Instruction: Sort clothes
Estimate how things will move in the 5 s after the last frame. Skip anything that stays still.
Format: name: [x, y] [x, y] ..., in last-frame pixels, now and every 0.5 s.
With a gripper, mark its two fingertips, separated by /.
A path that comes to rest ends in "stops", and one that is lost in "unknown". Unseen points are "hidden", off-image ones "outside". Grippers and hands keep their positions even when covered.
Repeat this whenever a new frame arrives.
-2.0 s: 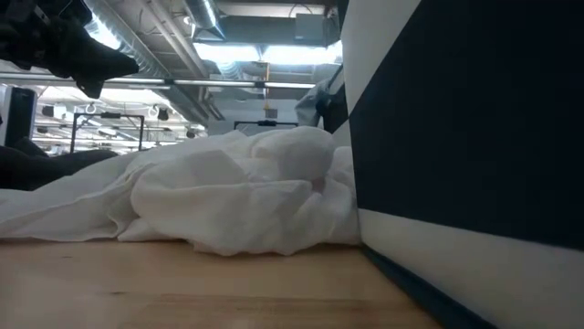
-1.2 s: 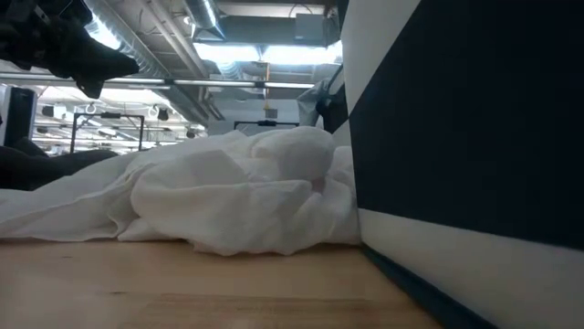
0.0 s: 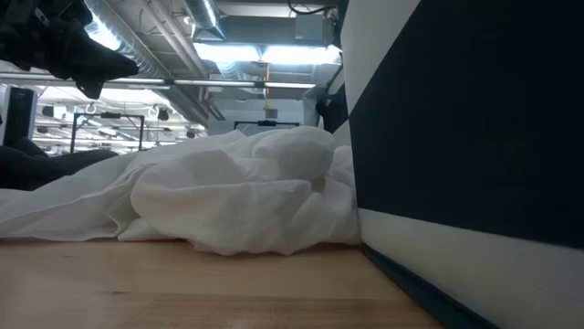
light grey garment: [320, 100] [332, 69] hidden hidden hidden hidden hidden hidden hidden hidden hidden
right gripper: [347, 73]/[350, 77] [356, 32]/[360, 36] outside outside outside [327, 13]/[343, 26] [254, 14]/[266, 38] [230, 75]/[241, 90] [249, 153]/[260, 161] [252, 186]/[260, 189] [245, 169]/[252, 172]

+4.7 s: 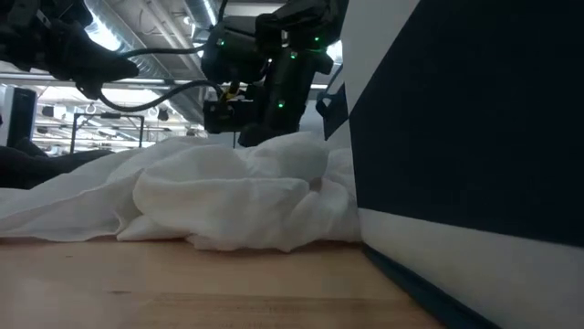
white shirt: [214, 194] [216, 181] [225, 158] [239, 128] [274, 119] [292, 101] [313, 87] [308, 106] [304, 126] [303, 130] [301, 131]
right gripper: [251, 194]/[258, 196] [241, 153]/[247, 155] [243, 88]/[249, 90] [254, 7]/[259, 9] outside outside outside outside outside outside outside

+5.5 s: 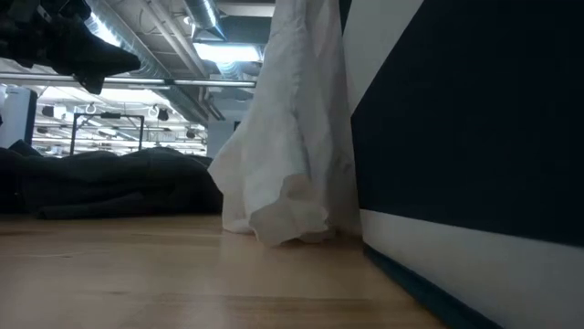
white shirt: [301, 131] [301, 131] [301, 131] [301, 131] [297, 135] [294, 139] [294, 137] [297, 128] [316, 85] [333, 63] [346, 104]
left gripper: [140, 63]/[98, 93] [140, 63]/[98, 93] [139, 67]/[97, 95] [141, 75]/[98, 101] stops
right gripper: outside outside [290, 59]/[301, 69] [301, 105]/[312, 114] [297, 164]/[307, 170] [294, 194]/[299, 196] [297, 151]/[302, 154] [310, 50]/[316, 53] outside outside outside

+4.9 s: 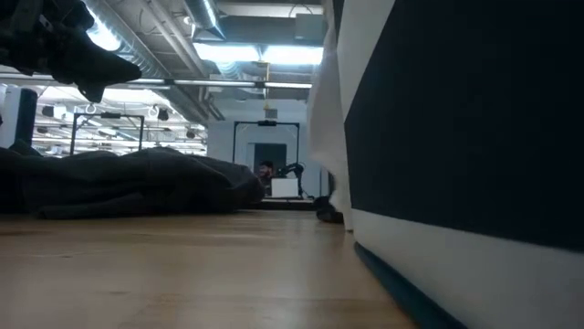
white shirt: [345, 102] [353, 112] [353, 114] [359, 122] [363, 154] [365, 169] [365, 169] [365, 169] [361, 139] [361, 146] [363, 164]

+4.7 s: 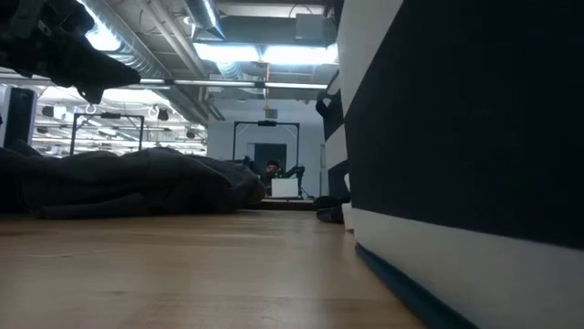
white shirt: [363, 164] [363, 164] [363, 164] [363, 164] [363, 164] [363, 164] [363, 164] [363, 164] [363, 165] [363, 161] [360, 133]
right gripper: outside outside outside outside outside outside [362, 74]/[355, 85] [371, 118]/[362, 126] [373, 163]/[364, 168] [369, 173]/[364, 175] [361, 99]/[357, 101]

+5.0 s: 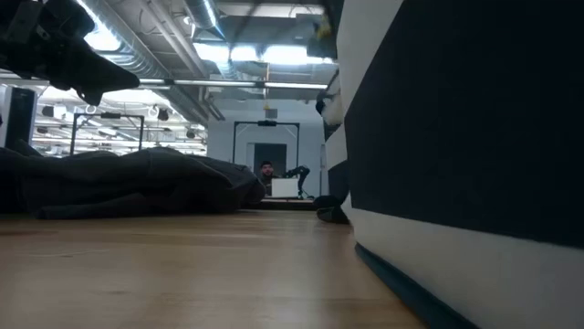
white shirt: [360, 133] [349, 84] hidden hidden hidden hidden hidden hidden hidden hidden hidden
right gripper: [361, 99]/[357, 101] outside outside outside outside outside outside outside outside outside [345, 110]/[336, 115]

